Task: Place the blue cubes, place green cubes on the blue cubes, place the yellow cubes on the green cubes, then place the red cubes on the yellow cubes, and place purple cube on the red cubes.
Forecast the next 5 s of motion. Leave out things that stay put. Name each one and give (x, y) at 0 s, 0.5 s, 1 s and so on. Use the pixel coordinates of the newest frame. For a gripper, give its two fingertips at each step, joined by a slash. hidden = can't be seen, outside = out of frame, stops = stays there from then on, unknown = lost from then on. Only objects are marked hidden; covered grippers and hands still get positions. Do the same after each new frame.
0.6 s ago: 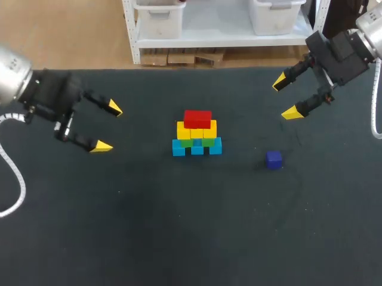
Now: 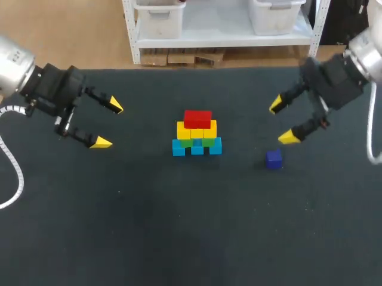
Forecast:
purple cube: (274, 160) (274, 160) (274, 160) (274, 160) (272, 153) (264, 129) (238, 101) (207, 97) (203, 104) (200, 111) (199, 111)
robot's right gripper: (281, 139)/(273, 112) (288, 169)/(282, 141) (281, 172)/(274, 145) (276, 168)/(271, 147) (275, 161)/(273, 152) (268, 128)/(267, 120) (238, 100)/(238, 90) (207, 100)/(207, 91) (202, 108)/(202, 99) (201, 114)/(201, 105) (199, 114)/(200, 105)

